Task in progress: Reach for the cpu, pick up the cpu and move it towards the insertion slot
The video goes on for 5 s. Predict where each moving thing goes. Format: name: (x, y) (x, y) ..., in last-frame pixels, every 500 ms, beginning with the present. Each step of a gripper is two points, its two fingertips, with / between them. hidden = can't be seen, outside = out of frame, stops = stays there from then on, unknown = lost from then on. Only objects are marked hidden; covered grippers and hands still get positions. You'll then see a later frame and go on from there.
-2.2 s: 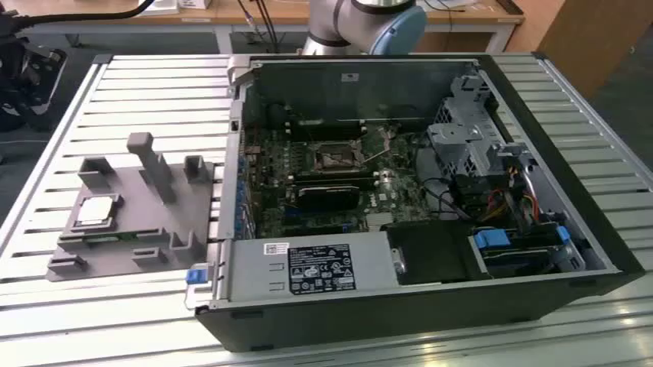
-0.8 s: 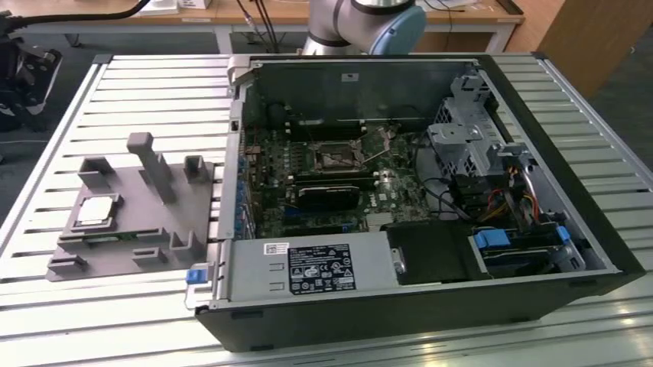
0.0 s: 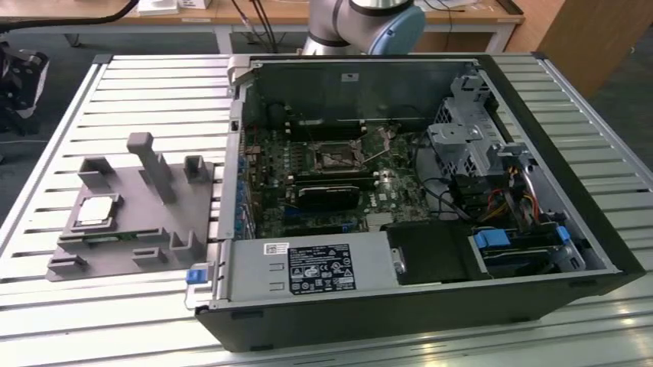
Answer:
gripper: (33, 130)/(29, 131) (45, 135)/(22, 136) (57, 139)/(16, 141) (67, 142)/(11, 145) (72, 147)/(14, 151) (75, 153)/(18, 157) (78, 160)/(22, 163) (81, 165)/(26, 168) (84, 170)/(30, 173) (87, 175)/(34, 178) (90, 178)/(37, 182)

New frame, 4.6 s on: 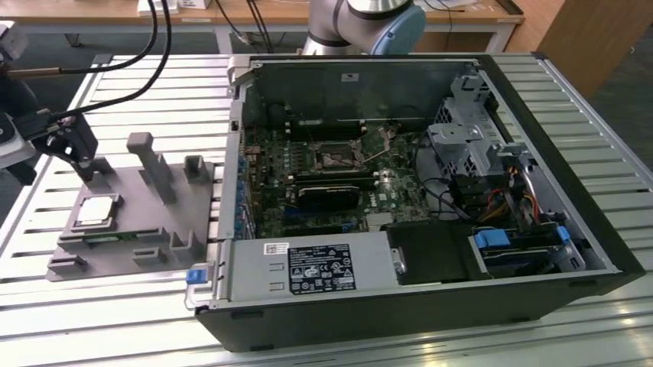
gripper: (88, 176)/(35, 179) (90, 179)/(38, 182) (92, 181)/(40, 185) (96, 185)/(44, 189) (98, 188)/(47, 192) (101, 190)/(51, 195) (104, 193)/(54, 198) (107, 197)/(58, 201) (109, 200)/(62, 205) stops

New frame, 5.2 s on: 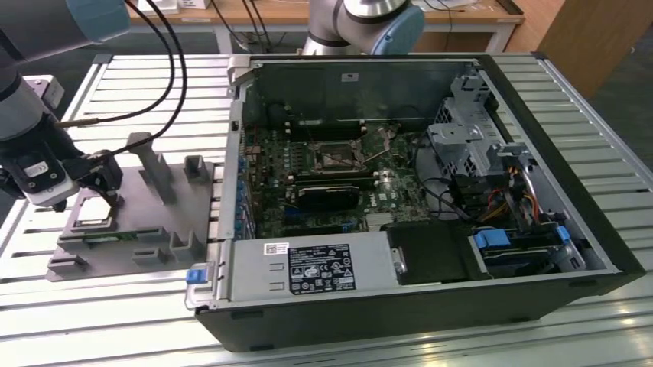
gripper: (113, 202)/(66, 207) (114, 204)/(68, 208) (116, 205)/(70, 209) (114, 207)/(75, 211) stops

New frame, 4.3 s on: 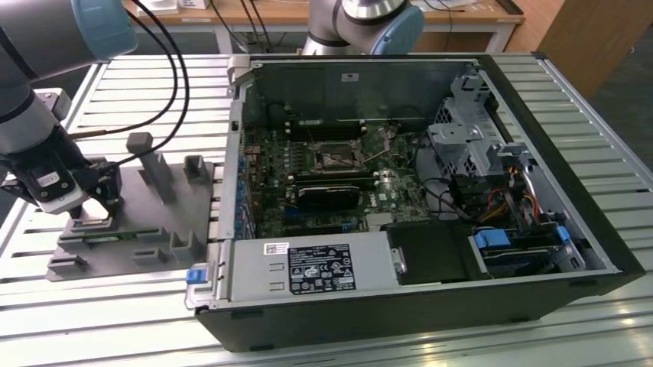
silver square CPU: (96, 210) (93, 207) (90, 204) (87, 201) (84, 198) (81, 195) (78, 190) (75, 188) (72, 185) (68, 182) (66, 179)
gripper: (113, 210)/(82, 213) (111, 208)/(80, 211) (108, 205)/(77, 208) (106, 202)/(75, 205) (104, 200)/(72, 203) (101, 197)/(69, 200) (99, 193)/(66, 197) (97, 191)/(64, 194) (94, 188)/(61, 191) (92, 185)/(58, 188) (89, 182)/(55, 185)

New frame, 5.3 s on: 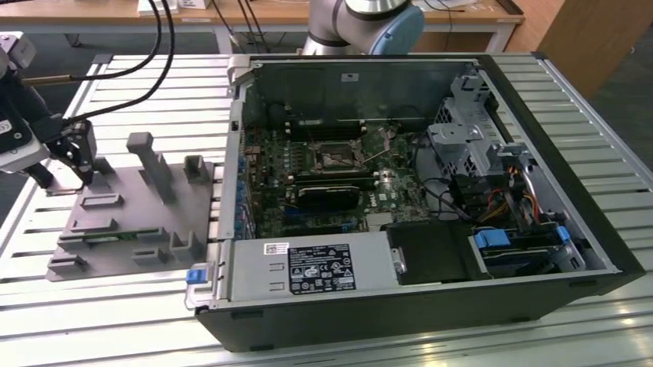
silver square CPU: (64, 177) (61, 174) (59, 170) (56, 166) (53, 163) (48, 158) (39, 150) (30, 140) (20, 129) (12, 121) (9, 114)
gripper: (88, 180)/(53, 183) (86, 177)/(51, 180) (84, 175)/(48, 178) (80, 170)/(44, 174) (75, 164)/(38, 168) (69, 157)/(31, 160) (63, 150)/(25, 153) (56, 142)/(16, 145) (48, 132)/(7, 135) (39, 121)/outside (32, 112)/outside

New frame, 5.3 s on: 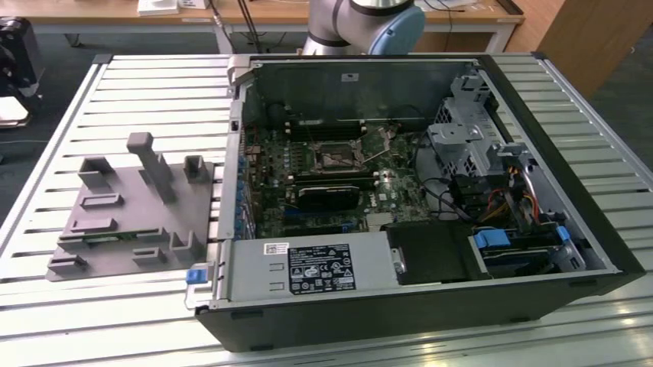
silver square CPU: (7, 110) (22, 110) (39, 110) (58, 109) (74, 108) (91, 107) (107, 106) (121, 106) (134, 105) (148, 105) (158, 105)
gripper: (37, 111)/outside (52, 111)/(8, 113) (67, 110)/(24, 113) (83, 110)/(40, 113) (101, 109)/(58, 112) (117, 109)/(75, 112) (134, 108)/(92, 111) (153, 108)/(113, 111) (172, 107)/(132, 110) (179, 108)/(139, 110) (182, 108)/(142, 110)

